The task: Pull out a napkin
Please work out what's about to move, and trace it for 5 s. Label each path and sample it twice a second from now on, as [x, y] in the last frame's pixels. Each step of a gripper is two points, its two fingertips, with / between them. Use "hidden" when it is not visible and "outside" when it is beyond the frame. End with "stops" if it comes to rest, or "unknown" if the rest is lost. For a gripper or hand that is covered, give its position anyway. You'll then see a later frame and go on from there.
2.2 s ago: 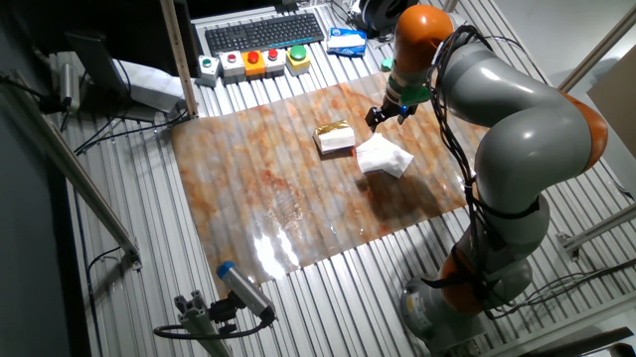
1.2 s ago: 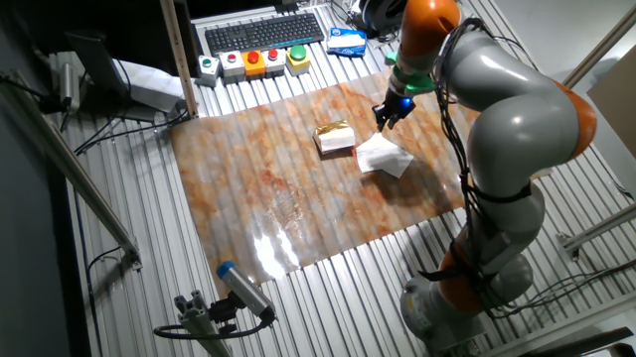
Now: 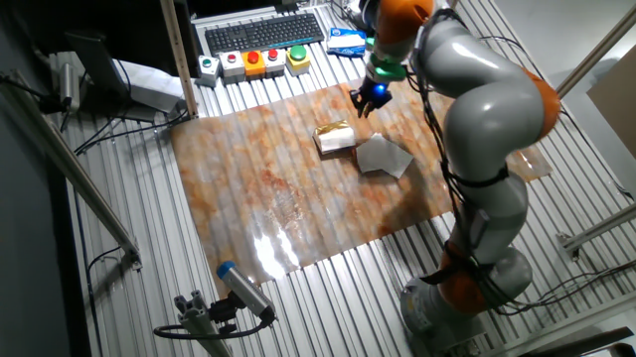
gripper: [359, 116]/[363, 116] [352, 117]/[355, 117] [349, 117]/[351, 117] [346, 116]/[354, 116] [346, 116]/[354, 116] [346, 116]/[354, 116] [339, 115]/[353, 116] [334, 123]/[348, 125] [333, 129]/[347, 130] [334, 127]/[351, 129] [333, 127]/[353, 130]

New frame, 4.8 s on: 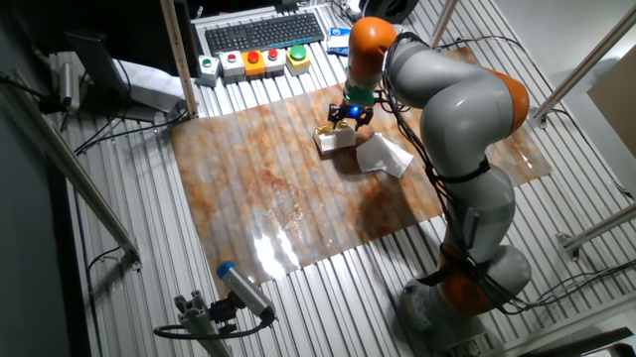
white paper napkin: [337, 139] [337, 139] [337, 139] [336, 140] [334, 137] [337, 131] [348, 126] [370, 124] [380, 126] [371, 136] [368, 142]
gripper: [334, 127]/[353, 129] [334, 128]/[353, 130] [334, 130]/[351, 132] [337, 131]/[346, 132] [340, 130]/[340, 130] [343, 122]/[343, 122] [354, 116]/[354, 116] [371, 111]/[371, 111] [382, 111]/[382, 111] [377, 114]/[383, 113] [372, 115]/[384, 113]

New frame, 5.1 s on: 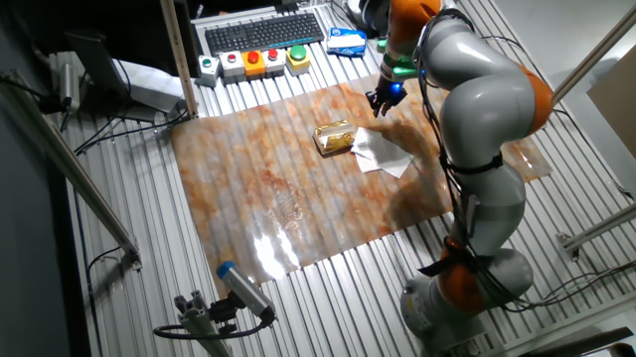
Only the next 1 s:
gripper: [373, 115]/[381, 114] [367, 113]/[367, 113] [367, 115]/[367, 115]

